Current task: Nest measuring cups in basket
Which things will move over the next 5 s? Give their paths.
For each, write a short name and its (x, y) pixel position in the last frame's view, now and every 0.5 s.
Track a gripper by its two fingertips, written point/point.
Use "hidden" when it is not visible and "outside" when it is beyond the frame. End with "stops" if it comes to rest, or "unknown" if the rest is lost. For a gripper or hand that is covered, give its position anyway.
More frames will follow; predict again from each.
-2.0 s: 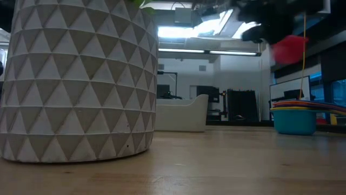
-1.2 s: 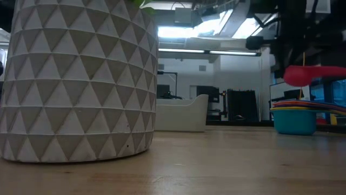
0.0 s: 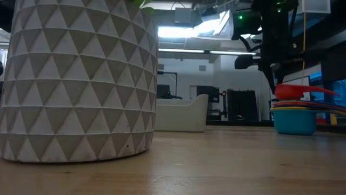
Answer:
red measuring cup: (298, 92) (307, 89) (307, 89) (306, 89) (306, 89) (306, 89) (306, 89) (306, 89) (304, 98) (303, 105) (303, 105)
robot's right gripper: (277, 94)/(275, 94) (285, 94)/(283, 94) (285, 93)/(283, 94) (284, 94)/(281, 94) (284, 94)/(281, 94) (283, 94)/(281, 94) (284, 94)/(281, 94) (286, 94)/(284, 94) (286, 94)/(279, 94) (282, 94)/(273, 95) (246, 92)/(239, 90)

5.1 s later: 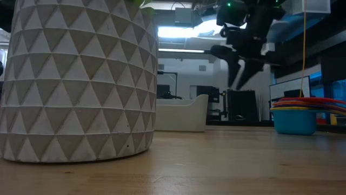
robot's left gripper: (105, 33)/(103, 31) (105, 33)/(103, 31) (108, 12)/(107, 10) (119, 15)/(120, 12) (121, 7)/(123, 5) (121, 19)/(126, 14) (109, 68)/(114, 66) (105, 88)/(110, 87) (102, 105)/(106, 105) (101, 107)/(106, 107) (104, 109)/(108, 108)
robot's right gripper: (237, 90)/(230, 88) (230, 88)/(225, 86) (218, 73)/(214, 72) (212, 71)/(209, 71) stops

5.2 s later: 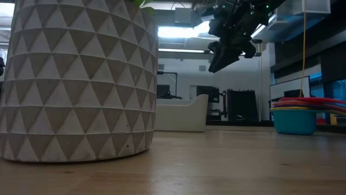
robot's left gripper: (101, 114)/(105, 114) (91, 117)/(95, 118) (87, 118)/(90, 119) (86, 118)/(89, 119) (82, 123)/(85, 125) (84, 123)/(86, 125) (84, 123)/(86, 125) (85, 123)/(87, 124) (97, 119)/(101, 120) (115, 112)/(119, 112) (131, 100)/(136, 99)

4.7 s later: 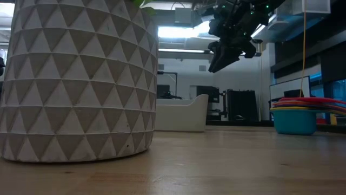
green measuring spoon: hidden hidden (163, 60) (170, 45) (173, 35) (174, 24) (174, 14) (173, 11) stops
robot's left gripper: (121, 108)/(125, 107) (139, 92)/(143, 91) (154, 74)/(158, 70) (162, 62)/(163, 56) (164, 55)/(164, 48) (166, 47)/(165, 40) (168, 39)/(167, 33) (168, 35)/(167, 28) stops
robot's right gripper: (213, 72)/(210, 72) (213, 72)/(210, 72) (213, 72)/(210, 71) (203, 65)/(201, 64) (191, 47)/(189, 46) (186, 33)/(184, 33) (183, 13)/(181, 15) (182, 7)/(180, 9) outside outside/(173, 0) (173, 2)/(173, 2)

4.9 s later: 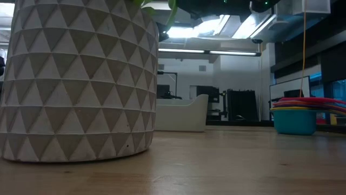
green measuring spoon: (171, 9) (173, 17) (175, 25) (175, 29) (185, 35) (217, 48) (260, 61) (286, 65) (293, 67) (297, 74) (304, 85)
robot's left gripper: (169, 33)/(168, 27) (169, 39)/(169, 33) (168, 44)/(169, 39) (168, 44)/(169, 38) (167, 46)/(170, 36) (167, 47)/(170, 37) (167, 47)/(170, 37) (167, 47)/(169, 37) (167, 47)/(169, 37) (167, 47)/(169, 37) (166, 51)/(169, 42)
robot's right gripper: (173, 2)/(173, 2) (173, 13)/(173, 13) (177, 27)/(177, 27) (177, 29)/(177, 29) (180, 32)/(180, 32) (212, 47)/(212, 47) (256, 66)/(256, 66) (280, 70)/(280, 70) (282, 70)/(282, 70) (282, 73)/(282, 73) (291, 87)/(290, 87)

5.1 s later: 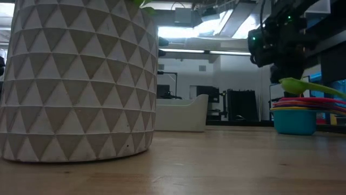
green measuring spoon: (305, 88) (304, 90) (303, 92) (303, 95) (304, 97) (304, 99) (303, 102) stops
robot's right gripper: (292, 90)/(292, 91) (296, 97)/(296, 98) (292, 97)/(292, 98) (292, 97)/(292, 98) (293, 97)/(292, 98) (294, 96)/(293, 98) (287, 88)/(286, 90) (286, 88)/(286, 90) (282, 88)/(282, 90) (281, 89)/(281, 91) (283, 83)/(281, 94)

